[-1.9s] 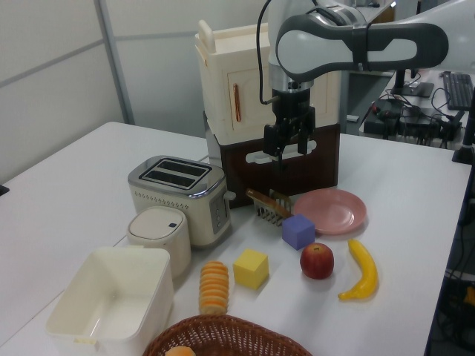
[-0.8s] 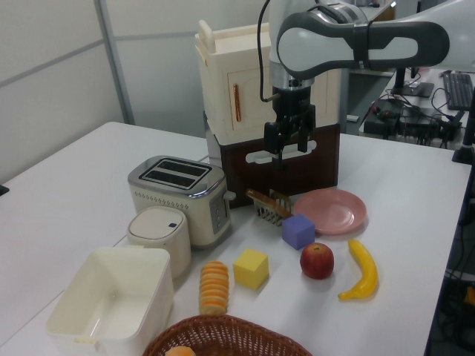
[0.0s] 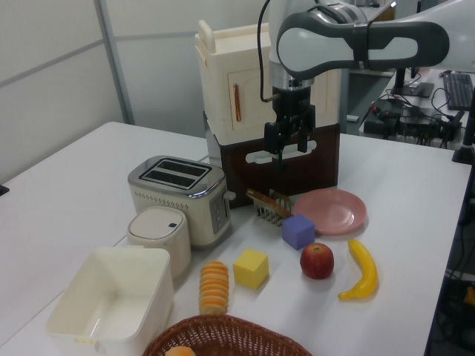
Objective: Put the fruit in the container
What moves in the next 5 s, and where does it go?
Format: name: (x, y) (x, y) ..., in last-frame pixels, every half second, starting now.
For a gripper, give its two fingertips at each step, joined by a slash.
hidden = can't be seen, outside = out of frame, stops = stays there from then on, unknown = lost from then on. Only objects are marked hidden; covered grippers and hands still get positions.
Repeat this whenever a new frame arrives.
gripper: (302, 152)/(278, 167) (302, 152)/(278, 167) (303, 154)/(280, 169) (321, 168)/(298, 184) (329, 169)/(305, 184) (325, 174)/(301, 189) (333, 198)/(309, 213) (338, 219)/(315, 236) (329, 231)/(309, 250) (324, 241)/(306, 262) (326, 243)/(308, 264)

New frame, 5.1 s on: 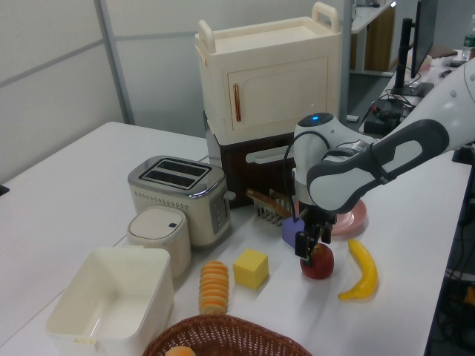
red apple: (317, 261) (317, 261) (313, 254) (283, 201) (215, 199) (164, 238) (149, 249) (146, 266) (145, 271) (126, 295) (107, 302)
gripper: (326, 243)/(308, 265) (327, 249)/(310, 270) (322, 248)/(307, 266) (295, 194)/(276, 210) (225, 192)/(201, 207) (175, 227)/(152, 247) (157, 230)/(135, 251) (155, 255)/(136, 281) (153, 256)/(135, 282) (154, 252)/(134, 281) (160, 239)/(138, 266)

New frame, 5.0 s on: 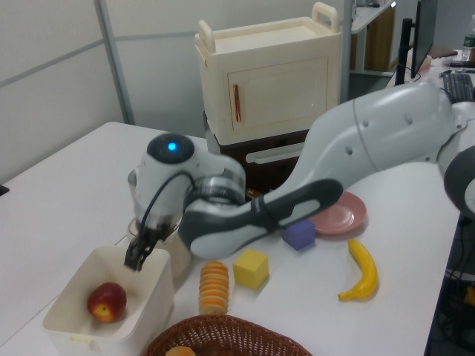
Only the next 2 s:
gripper: (159, 240)/(137, 268) (231, 181)/(203, 205) (293, 156)/(267, 178) (316, 139)/(291, 156) (310, 148)/(286, 165)

